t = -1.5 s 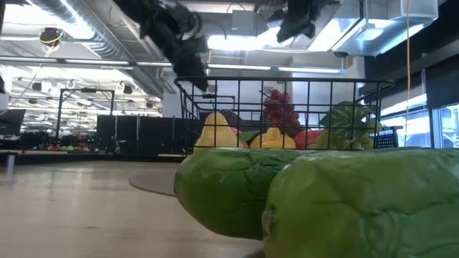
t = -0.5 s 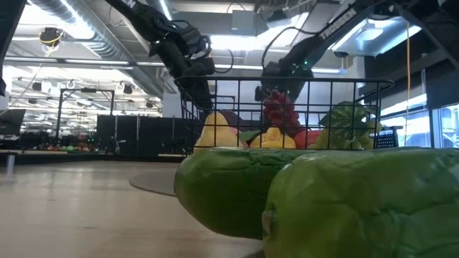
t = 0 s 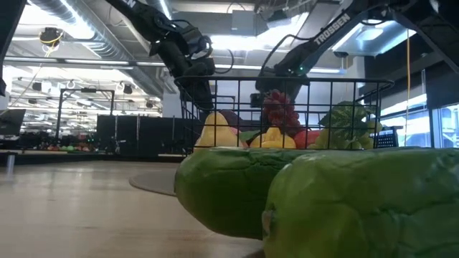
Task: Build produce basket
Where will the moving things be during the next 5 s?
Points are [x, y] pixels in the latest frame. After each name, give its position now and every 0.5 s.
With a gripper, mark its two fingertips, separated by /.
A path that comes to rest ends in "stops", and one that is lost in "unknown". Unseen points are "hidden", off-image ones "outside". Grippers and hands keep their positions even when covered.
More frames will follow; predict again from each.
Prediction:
robot's right gripper: [262, 144]/[261, 144] [260, 153]/[260, 152] [261, 158]/[260, 157] [260, 162]/[259, 161] [257, 159]/[257, 158] [256, 157]/[256, 157] [257, 157]/[257, 157] [255, 156]/[254, 155] [251, 155]/[251, 153] [253, 163]/[253, 162] [252, 163]/[252, 162]

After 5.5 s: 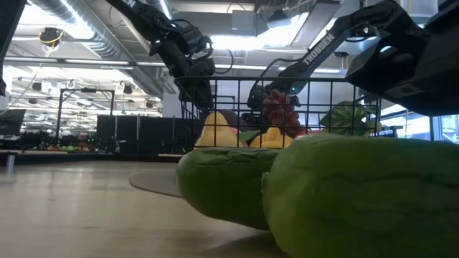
red chili pepper: hidden hidden hidden [226, 109] [226, 88] [219, 33] [219, 28] [228, 71] [235, 108] [237, 118] [242, 131]
light green cucumber: [384, 198] [380, 205] stops
robot's left gripper: [209, 111]/[213, 106] [209, 111]/[213, 106] [209, 111]/[213, 106] [200, 96]/[204, 92] [178, 69]/[181, 64] [168, 56]/[167, 51] [173, 50]/[169, 43] [170, 51]/[165, 45] stops
robot's right gripper: [252, 163]/[252, 162] [253, 163]/[253, 163] [252, 145]/[252, 145] [249, 119]/[249, 119] [251, 91]/[251, 91] [250, 40]/[250, 40] [253, 26]/[253, 26] [264, 73]/[264, 73] [272, 108]/[272, 108] [269, 114]/[272, 116] [269, 108]/[275, 113]

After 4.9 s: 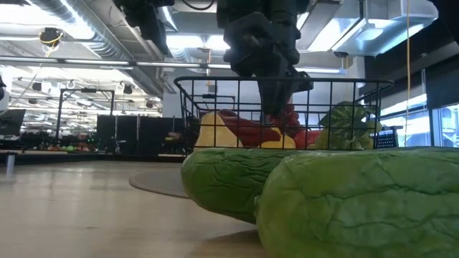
robot's left gripper: [168, 52]/[163, 46] [168, 53]/[163, 47] [168, 53]/[164, 47] [169, 55]/[166, 48] [177, 56]/[177, 48] [178, 59]/[179, 51] [178, 59]/[179, 51] [178, 58]/[179, 51] [178, 58]/[179, 51] [187, 57]/[183, 49] [195, 68]/[191, 62]
robot's right gripper: [268, 110]/[274, 115] [275, 66]/[281, 70] [319, 47]/[325, 50] [330, 49]/[335, 51] [357, 85]/[363, 85] [355, 97]/[359, 97] [350, 97]/[358, 98] [359, 113]/[368, 112] [367, 139]/[373, 134] stops

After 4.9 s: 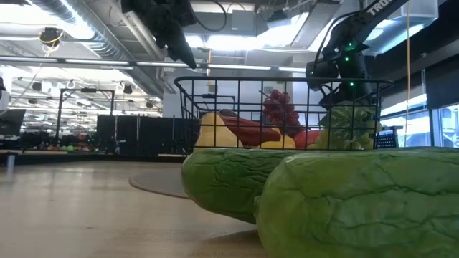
dark green avocado: hidden hidden hidden hidden hidden hidden hidden hidden hidden [332, 85] [311, 55]
robot's left gripper: [196, 65]/[192, 58] [192, 73]/[189, 69] stops
robot's right gripper: [367, 140]/[372, 137] [367, 140]/[372, 137] [366, 140]/[372, 137] [363, 141]/[370, 139] [363, 142]/[373, 136] [365, 155]/[374, 147] [366, 168]/[376, 160] [359, 166]/[366, 164] [360, 154]/[368, 152] [334, 104]/[343, 105] [298, 56]/[306, 63]

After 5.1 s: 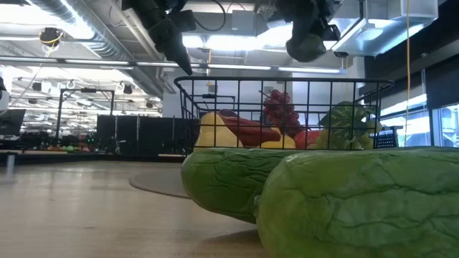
dark green avocado: [306, 47] [295, 17] [289, 50] [290, 60] [287, 94] [280, 111] [299, 128] [296, 131] stops
robot's left gripper: [192, 72]/[190, 69] [192, 72]/[190, 69] [192, 72]/[190, 69] [192, 72]/[190, 69] [193, 72]/[191, 68] [193, 72]/[191, 68] [193, 72]/[191, 68] [191, 66]/[187, 60] [189, 60]/[184, 51] [191, 48]/[182, 37] [187, 38]/[176, 25]
robot's right gripper: [294, 48]/[302, 57] [281, 16]/[290, 31] [274, 47]/[285, 62] [274, 57]/[285, 71] [273, 101]/[283, 110] [263, 112]/[275, 123] [261, 110]/[278, 126] [266, 85]/[281, 103] outside/[292, 1] outside outside/[404, 71]

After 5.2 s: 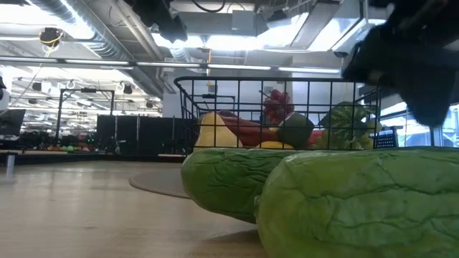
dark green cucumber: [310, 188] [304, 190] [295, 189] [275, 153] [246, 72] [233, 22] [244, 38] [244, 89] [240, 111] stops
robot's left gripper: [187, 38]/[176, 25] [187, 38]/[176, 25] [187, 38]/[176, 25] [187, 39]/[176, 27] [183, 44]/[171, 33] [183, 43]/[171, 34] [181, 42]/[169, 32] [181, 47]/[169, 38] stops
robot's right gripper: outside/[430, 119] outside/[432, 204] outside/[425, 212] [393, 183]/[381, 190] [348, 119]/[345, 132] outside/[288, 19] [278, 46]/[286, 50] [281, 98]/[287, 97] [263, 112]/[273, 114] [264, 108]/[276, 114] [263, 69]/[272, 78]

